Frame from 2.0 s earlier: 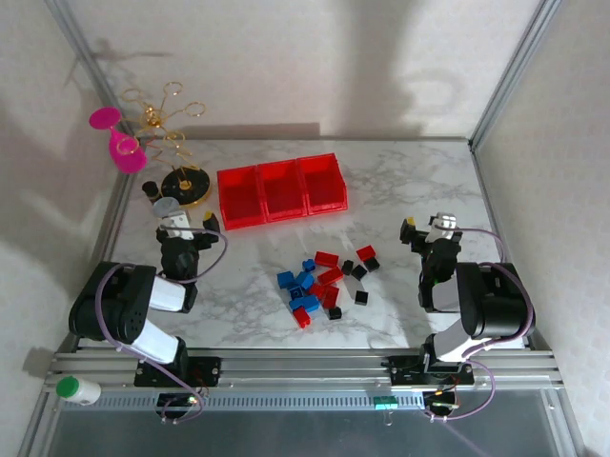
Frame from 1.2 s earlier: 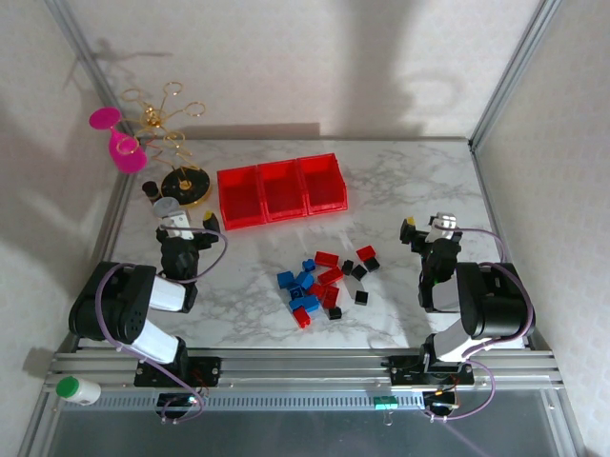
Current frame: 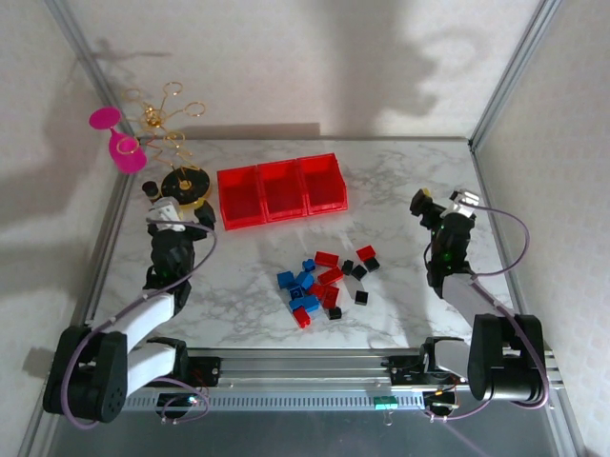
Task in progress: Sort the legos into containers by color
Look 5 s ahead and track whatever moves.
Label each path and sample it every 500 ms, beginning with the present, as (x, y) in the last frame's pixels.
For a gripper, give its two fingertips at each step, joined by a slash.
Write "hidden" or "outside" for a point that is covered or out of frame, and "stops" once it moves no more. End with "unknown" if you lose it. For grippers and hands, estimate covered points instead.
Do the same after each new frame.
robot's left gripper: (166, 211)/(199, 200) (182, 222)/(208, 207) (231, 241)/(260, 232) (266, 270)/(294, 269) (276, 271)/(300, 270) (274, 271)/(296, 270) (271, 276)/(289, 275) (274, 276)/(288, 275) (261, 237)/(276, 234) (236, 197)/(248, 194) (227, 196)/(244, 191)
robot's right gripper: (426, 191)/(456, 205) (389, 203)/(417, 215) (338, 232)/(367, 235) (321, 257)/(352, 258) (325, 259)/(355, 262) (325, 260)/(354, 262) (323, 261)/(353, 263) (323, 261)/(353, 264) (314, 248)/(344, 250) (307, 232)/(336, 235) (309, 231)/(338, 234)

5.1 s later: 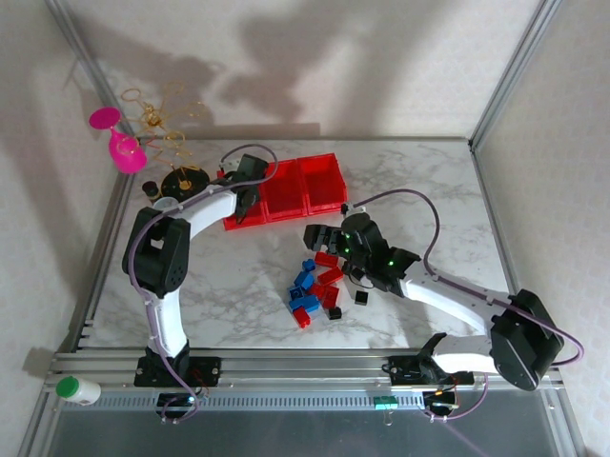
robot's left gripper: (227, 195)/(245, 190) (231, 190)/(250, 184) (279, 232)/(301, 231) (297, 262)/(321, 264) (300, 264)/(321, 265) (295, 263)/(312, 264) (300, 263)/(311, 264) (289, 239)/(300, 238) (239, 200)/(250, 198) (233, 180)/(243, 177) (234, 182)/(248, 177)
robot's right gripper: (310, 230)/(339, 234) (320, 230)/(351, 234) (333, 249)/(363, 255) (343, 264)/(371, 272) (345, 262)/(373, 271) (346, 263)/(374, 272) (346, 263)/(374, 272) (329, 254)/(357, 257) (302, 242)/(328, 243) (303, 239)/(329, 240) (307, 235)/(335, 236)

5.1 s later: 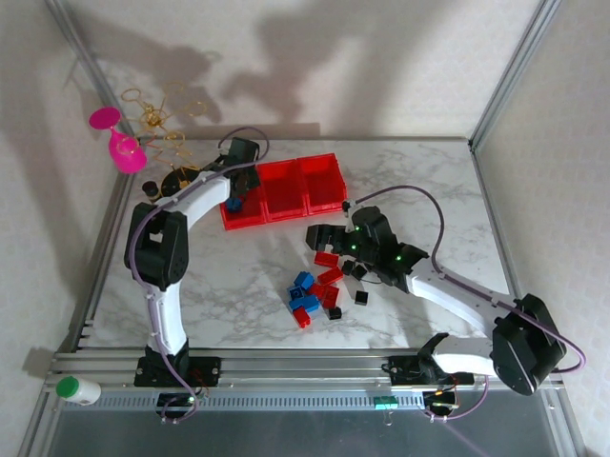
blue lego brick: (304, 280) (304, 280) hidden hidden hidden hidden hidden hidden hidden (282, 259) hidden
robot's left gripper: (235, 182)/(250, 177) (251, 194)/(267, 190) (275, 241)/(294, 240) (293, 269)/(312, 273) (297, 272)/(316, 277) (277, 270)/(297, 273) (283, 274)/(302, 276) (284, 273)/(298, 274) (284, 269)/(295, 270) (259, 215)/(270, 214) (237, 186)/(247, 184)
robot's right gripper: (310, 232)/(338, 233) (322, 233)/(349, 236) (335, 258)/(362, 263) (343, 266)/(371, 272) (344, 266)/(372, 272) (344, 266)/(372, 272) (343, 265)/(371, 272) (343, 265)/(371, 272) (342, 265)/(370, 271) (329, 250)/(354, 254) (322, 242)/(347, 246)

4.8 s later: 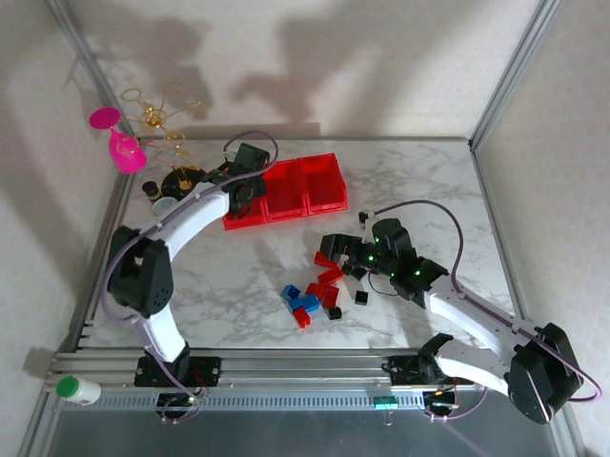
small blue lego brick: (296, 304) (296, 304) (296, 304) (296, 304) (296, 304) (296, 304) (286, 309) stops
robot's left gripper: (242, 186)/(253, 183) (235, 186)/(249, 183) (233, 184)/(249, 180) (262, 223)/(280, 222) (276, 273)/(298, 275) (282, 288)/(306, 291) (271, 289)/(292, 292) (268, 288)/(284, 290) (269, 283)/(280, 284) (249, 219)/(260, 217) (240, 187)/(249, 184)
robot's right gripper: (322, 242)/(347, 246) (322, 243)/(347, 245) (323, 243)/(349, 246) (328, 256)/(355, 259) (333, 269)/(359, 272) (334, 270)/(360, 274) (333, 271)/(360, 274) (333, 271)/(359, 275) (333, 271)/(359, 274) (316, 235)/(341, 239) (295, 203)/(320, 207)

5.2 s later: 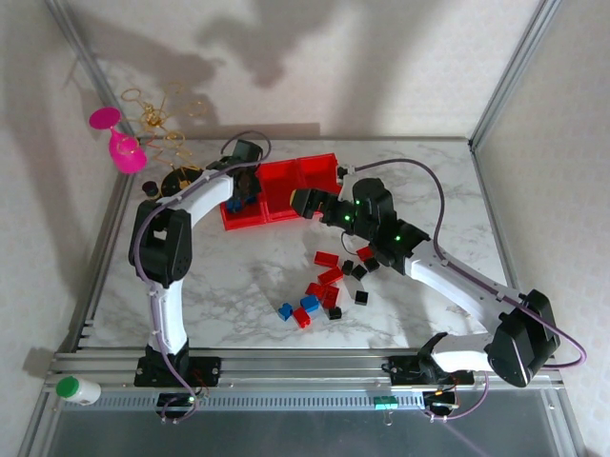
robot's left gripper: (237, 191)/(249, 187) (235, 193)/(253, 188) (254, 247)/(275, 247) (271, 294)/(291, 300) (277, 308)/(290, 313) (284, 304)/(292, 308) (282, 305)/(290, 309) (271, 279)/(278, 280) (256, 220)/(263, 219) (245, 189)/(251, 188) (234, 180)/(241, 177)
robot's right gripper: (293, 196)/(317, 202) (289, 192)/(312, 196) (301, 209)/(324, 212) (328, 258)/(355, 262) (335, 266)/(362, 270) (335, 267)/(362, 271) (335, 267)/(362, 271) (331, 264)/(358, 268) (317, 250)/(344, 252) (312, 245)/(338, 248) (311, 243)/(337, 246)

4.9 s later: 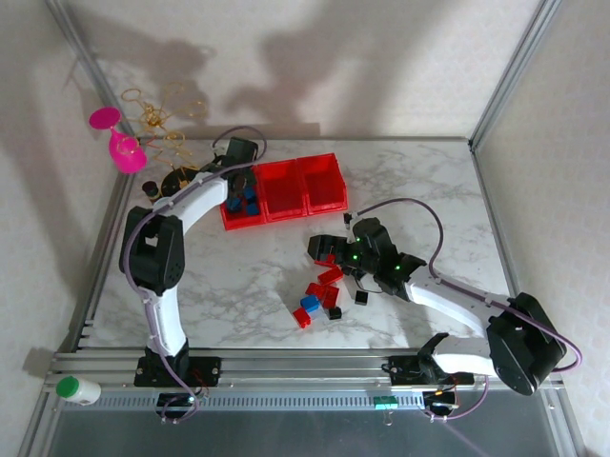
robot's left gripper: (233, 179)/(239, 177) (233, 181)/(245, 177) (243, 198)/(258, 194) (283, 263)/(302, 267) (298, 289)/(318, 301) (304, 293)/(321, 304) (305, 295)/(320, 306) (301, 286)/(310, 291) (268, 225)/(279, 226) (237, 185)/(246, 183) (236, 189)/(251, 186)
robot's right gripper: (311, 244)/(337, 247) (313, 240)/(339, 244) (327, 238)/(354, 243) (344, 260)/(372, 268) (350, 264)/(377, 274) (351, 267)/(378, 278) (350, 267)/(378, 277) (349, 266)/(377, 276) (338, 258)/(365, 265) (331, 247)/(357, 254) (329, 247)/(355, 253)

